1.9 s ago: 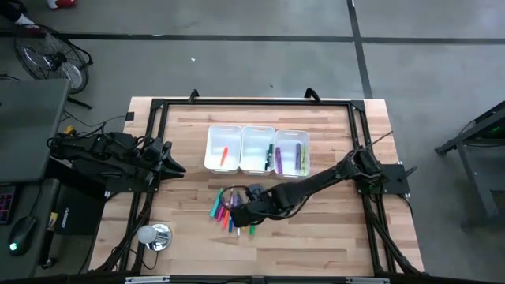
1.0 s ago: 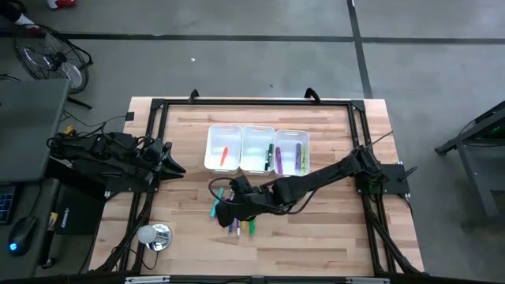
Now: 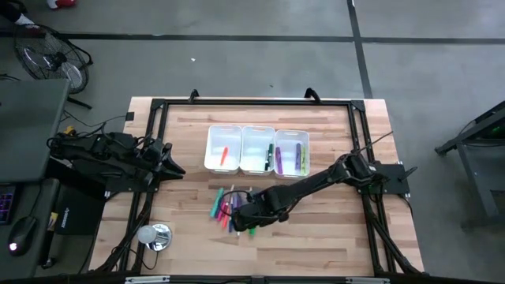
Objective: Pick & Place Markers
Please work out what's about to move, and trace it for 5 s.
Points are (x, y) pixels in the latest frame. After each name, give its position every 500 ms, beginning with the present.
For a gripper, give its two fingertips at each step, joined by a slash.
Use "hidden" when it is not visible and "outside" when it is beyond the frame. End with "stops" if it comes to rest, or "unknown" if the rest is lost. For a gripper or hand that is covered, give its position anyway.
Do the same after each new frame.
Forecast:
green marker: (252, 220) (252, 220) (252, 220) (257, 221) (260, 221) (261, 221) (261, 221) (262, 221) (263, 221) stops
robot's right gripper: (253, 224)/(257, 223) (251, 225)/(256, 224) (249, 225)/(254, 225) (264, 228)/(268, 227) (265, 222)/(269, 220) (261, 213)/(265, 211) (260, 210)/(264, 208) (260, 210)/(264, 208) (263, 217)/(267, 214) (267, 218)/(271, 216) (268, 217)/(270, 216)

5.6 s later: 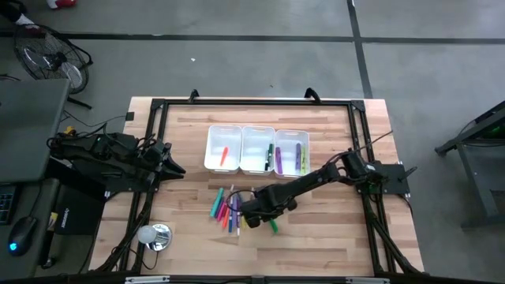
green marker: (269, 219) (275, 192) (281, 166) (287, 144) (288, 148) (290, 155) (292, 160) stops
robot's left gripper: (186, 173)/(184, 177) (186, 173)/(184, 177) (186, 173)/(185, 177) (186, 173)/(184, 177) (185, 175)/(184, 179) (186, 175)/(184, 178) (186, 174)/(184, 178) (186, 174)/(184, 177) (186, 174)/(185, 177) (186, 174)/(185, 177) (181, 184)/(179, 187)
robot's right gripper: (270, 213)/(271, 212) (278, 197)/(280, 196) (287, 164)/(288, 164) (287, 140)/(289, 139) (289, 146)/(291, 145) (291, 154)/(294, 154) (290, 156)/(294, 156) (287, 149)/(294, 147) (272, 146)/(279, 144) (260, 165)/(265, 163) (244, 174)/(249, 173)

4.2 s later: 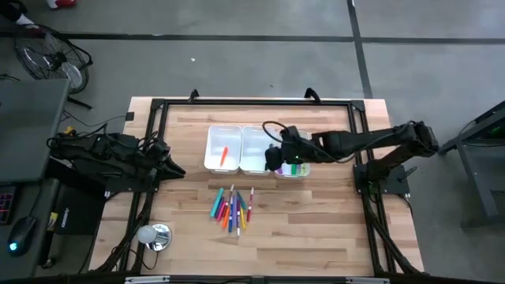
robot's left gripper: (186, 174)/(185, 177) (185, 176)/(184, 179) (179, 186)/(176, 190) (184, 180)/(182, 183) (195, 178)/(197, 181) (204, 193)/(208, 195) (210, 194)/(214, 196) (211, 194)/(218, 198) (210, 196)/(218, 200) (206, 201)/(213, 205) (202, 206)/(210, 210)
robot's right gripper: (267, 154)/(273, 152) (258, 167)/(264, 165) (234, 182)/(239, 180) (250, 174)/(257, 174) (299, 167)/(308, 164) (322, 166)/(330, 162) (329, 172)/(335, 167) stops

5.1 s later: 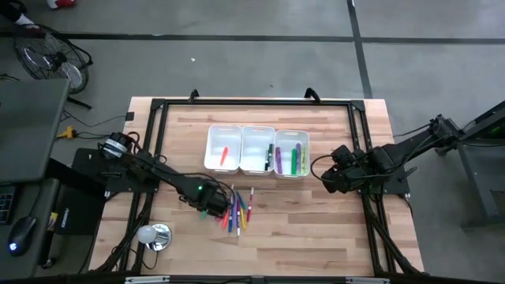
turquoise marker: (209, 204) (209, 204) (208, 205) (219, 204) (247, 188) (265, 172) (270, 173) (275, 175) (275, 175) (278, 174) (289, 159)
robot's left gripper: (202, 207)/(210, 211) (202, 210)/(208, 212) (204, 212)/(206, 214) (212, 208)/(214, 210) (252, 187)/(253, 189) (268, 176)/(269, 180) (272, 178)/(273, 181) (274, 180)/(275, 183) (274, 180)/(275, 183) (271, 174)/(274, 184) (238, 152)/(243, 161)
robot's right gripper: (326, 171)/(333, 167) (326, 172)/(333, 167) (326, 173)/(332, 168) (320, 175)/(326, 169) (300, 174)/(303, 167) (288, 170)/(290, 162) (276, 178)/(276, 169) (271, 180)/(271, 173) (271, 179)/(271, 177) (273, 176)/(273, 174) (284, 156)/(285, 155)

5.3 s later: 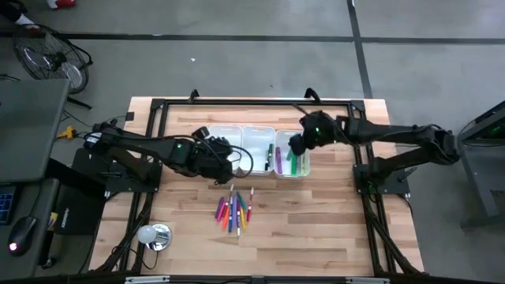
turquoise marker: (292, 148) (289, 152) (287, 156) (285, 157) stops
robot's left gripper: (223, 142)/(228, 151) (209, 133)/(214, 142) (210, 136)/(214, 145) (216, 144)/(219, 153) (210, 159)/(215, 165) (209, 178)/(216, 183) (219, 157)/(226, 162) (222, 151)/(229, 156) (219, 155)/(227, 160) (213, 188)/(222, 192) (218, 203)/(226, 207)
robot's right gripper: (289, 144)/(290, 143) (287, 152)/(288, 152) (284, 152)/(288, 152) (293, 136)/(296, 136) (298, 142)/(302, 140) (300, 162)/(302, 158) (304, 165)/(305, 160) (304, 167)/(306, 162) (305, 168)/(306, 163) (308, 173)/(309, 168) (308, 174)/(309, 169)

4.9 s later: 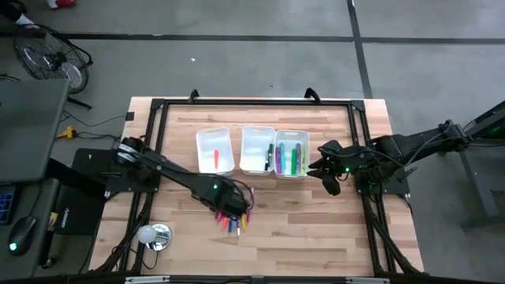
purple marker: (219, 207) (219, 207) (219, 207) (219, 207) (220, 208) (220, 208) (219, 207) hidden hidden (217, 153) (217, 155)
red and white pen: (250, 204) (250, 204) (256, 205) (264, 205) (276, 205) (289, 203) (300, 199) (311, 194) hidden hidden (333, 179)
robot's left gripper: (216, 203)/(224, 207) (214, 198)/(222, 203) (215, 204)/(223, 208) (215, 206)/(223, 210) (217, 209)/(221, 211) (216, 212)/(217, 212) (219, 210)/(221, 211) (225, 199)/(226, 199) (224, 165)/(226, 166) (217, 150)/(219, 150) (220, 157)/(222, 157)
robot's right gripper: (308, 173)/(309, 169) (308, 174)/(309, 169) (308, 174)/(309, 169) (309, 174)/(310, 169) (309, 174)/(310, 170) (309, 176)/(310, 172) (310, 177)/(311, 172) (310, 177)/(311, 172) (309, 175)/(310, 170) (312, 173)/(313, 169) (317, 172)/(319, 168)

